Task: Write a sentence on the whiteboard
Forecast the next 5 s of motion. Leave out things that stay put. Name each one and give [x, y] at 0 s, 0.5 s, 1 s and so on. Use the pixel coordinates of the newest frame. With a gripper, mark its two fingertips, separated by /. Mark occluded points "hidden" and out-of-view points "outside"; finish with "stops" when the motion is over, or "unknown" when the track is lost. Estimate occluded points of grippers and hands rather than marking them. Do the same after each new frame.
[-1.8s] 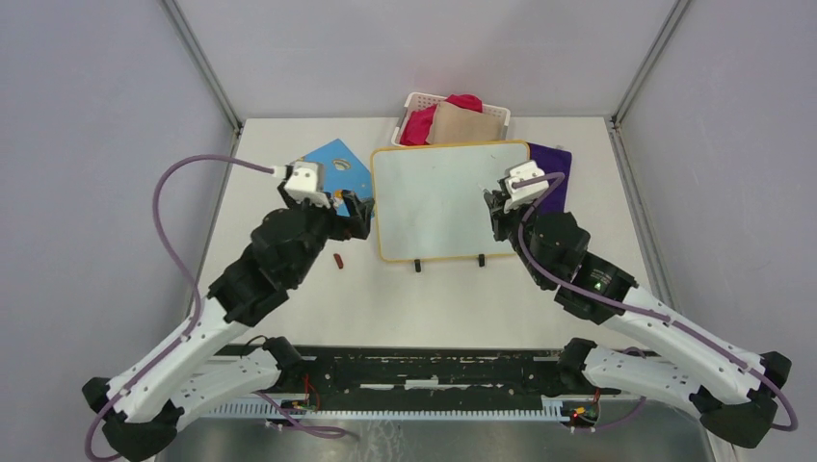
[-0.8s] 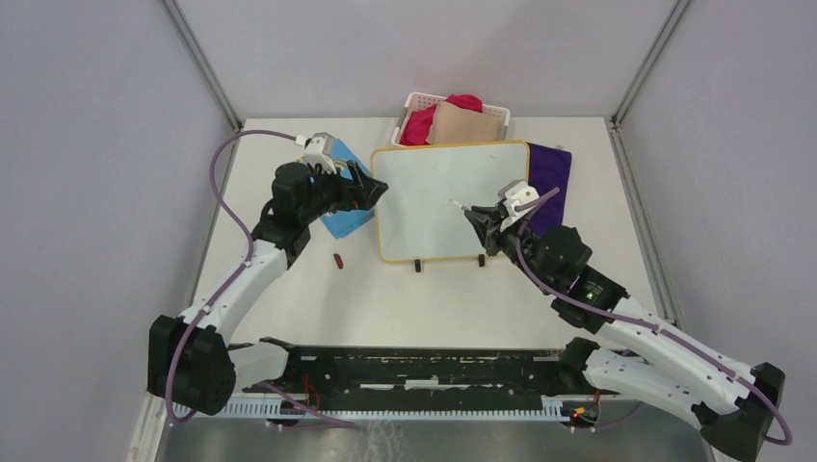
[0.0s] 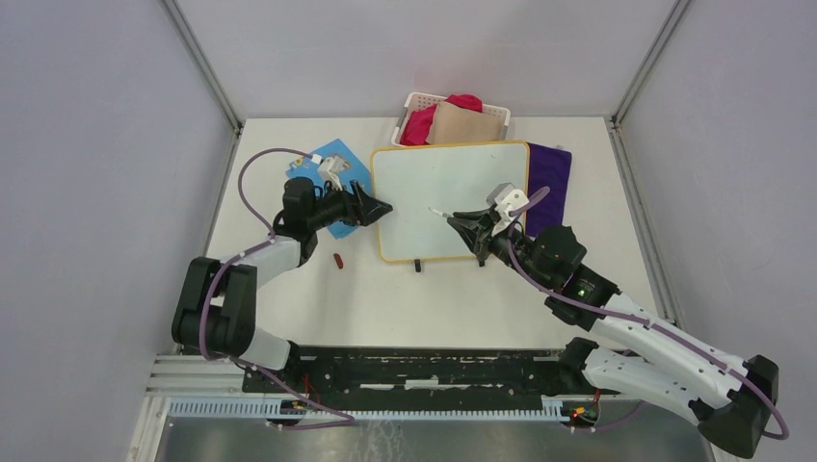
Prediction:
white marker pen: [451, 217] [443, 218] [433, 225] [436, 217] [436, 215] [432, 214] [432, 213] [430, 216] [429, 210] [434, 206] [432, 197]
robot's left gripper: [376, 204]/[391, 207] [383, 213]/[395, 216] [386, 219]/[395, 221] [387, 222]/[394, 224] [390, 224]/[393, 225] stops
robot's right gripper: [450, 217]/[452, 214] [442, 218]/[445, 215] [431, 226]/[433, 223] [434, 218]/[437, 215] [436, 213]/[438, 210] [429, 213]/[432, 211] [431, 212]/[434, 209] [429, 213]/[432, 211] [429, 208]/[432, 205] [433, 203]/[436, 201] [429, 188]/[433, 187]

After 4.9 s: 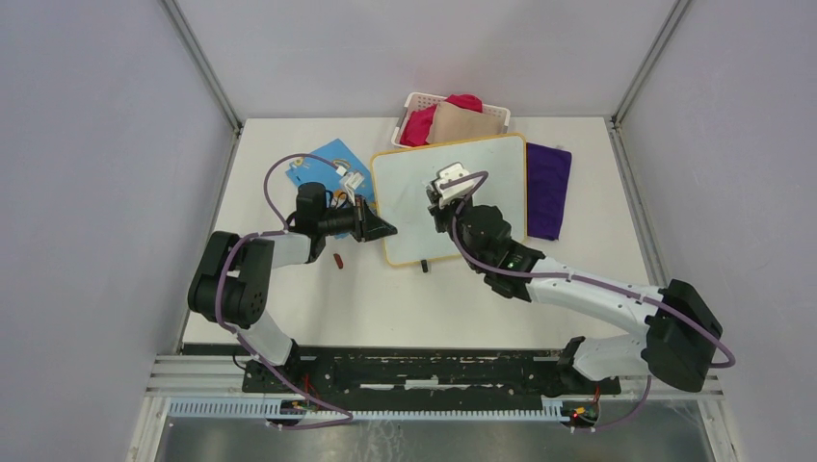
white marker pen: [433, 198] [426, 191] [419, 186] [415, 185] [411, 183] [412, 186] [419, 191] [421, 195] [413, 197] [417, 196] [425, 190]
robot's right gripper: [430, 189]/[433, 187] [425, 182]/[428, 181] [421, 179]/[425, 178] [420, 177]/[423, 176] [412, 175]/[415, 174] [412, 182]/[415, 180] [422, 185]/[425, 184] [421, 192]/[424, 190] [412, 194]/[415, 192] [412, 193]/[415, 191] [430, 184]/[433, 182]

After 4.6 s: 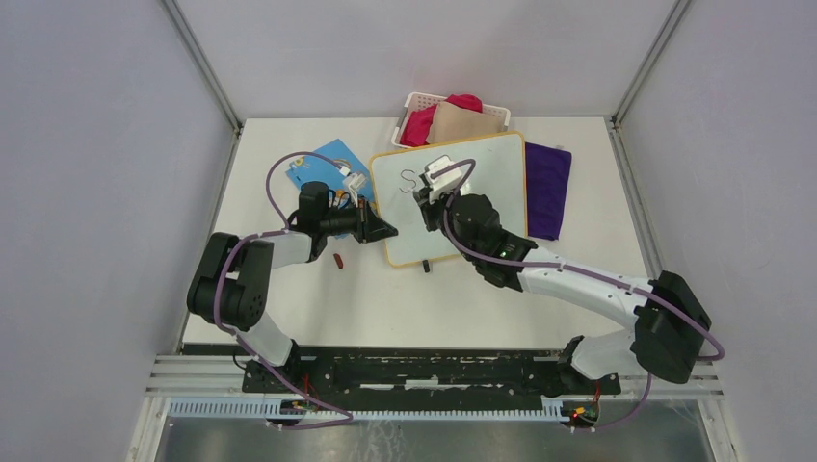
white marker pen: [419, 195] [428, 188] [429, 186] [430, 191] [430, 193] [430, 188] [434, 189] [436, 192] [437, 189] [439, 187] [444, 190]
robot's right gripper: [418, 191]/[421, 190] [430, 184]/[433, 183] [429, 186]/[432, 184] [429, 189]/[432, 187] [430, 192]/[433, 191] [430, 186]/[433, 184] [433, 185]/[437, 184] [438, 191]/[441, 190] [437, 186]/[440, 185] [439, 183]/[442, 182] [445, 187]/[448, 185]

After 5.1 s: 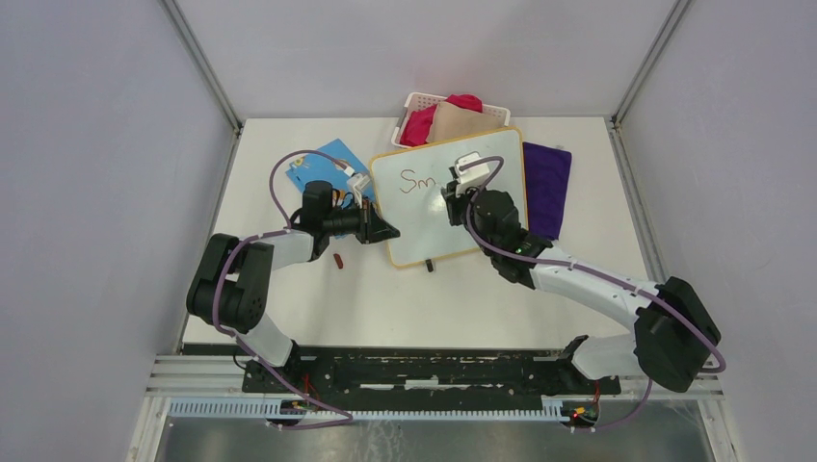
white marker pen: [446, 191] [453, 186] [451, 185] [449, 185] [450, 188] [454, 189] [456, 179] [455, 171] [457, 173] [460, 181] [465, 187]
robot's right gripper: [446, 189]/[449, 187] [453, 182]/[456, 181] [451, 182]/[454, 181] [449, 183]/[453, 181] [449, 184]/[453, 183] [452, 188]/[456, 187] [458, 171]/[462, 170] [456, 166]/[459, 165] [456, 167]/[460, 166] [460, 182]/[463, 181] [465, 190]/[468, 189]

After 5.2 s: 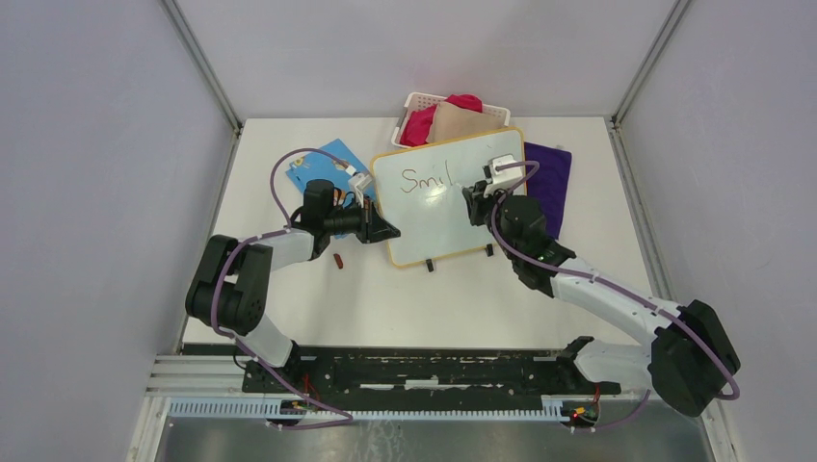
white marker pen: [467, 190] [469, 187] [471, 184] [470, 179] [465, 180] [471, 190] [477, 185] [467, 184] [449, 185] [451, 183] [457, 182]
robot's right gripper: [467, 188]/[470, 187] [466, 184]/[469, 184] [470, 182]/[473, 181] [471, 175]/[474, 174] [465, 177]/[468, 176] [471, 187]/[475, 187] [484, 184]/[488, 183] [452, 184]/[455, 182] stops

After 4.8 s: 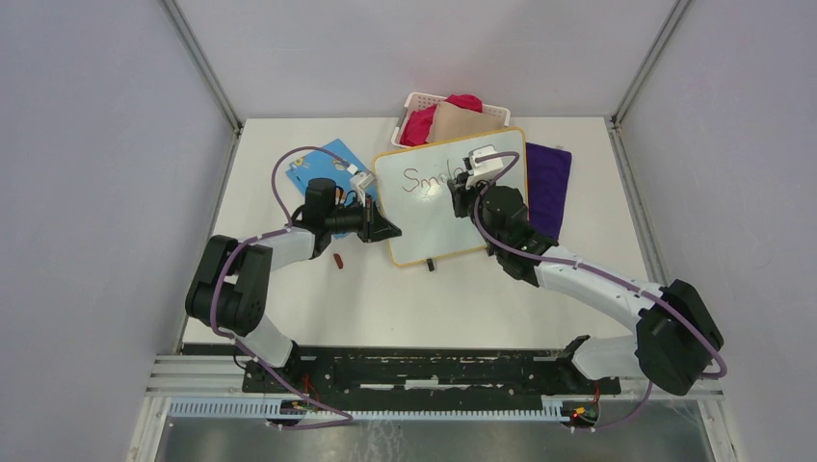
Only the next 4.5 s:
white marker pen: [452, 182] [466, 180] [483, 180] [494, 189] [489, 190] [488, 191] [487, 191] [469, 206] [439, 238] [433, 236]
robot's right gripper: [452, 179]/[455, 178] [452, 177]/[455, 176] [489, 178]/[493, 178] [493, 186]/[497, 186] [488, 187]/[491, 186] [487, 185]/[491, 185] [486, 192]/[489, 191] [463, 201]/[467, 200] [434, 240]/[437, 238] [428, 232]/[431, 230]

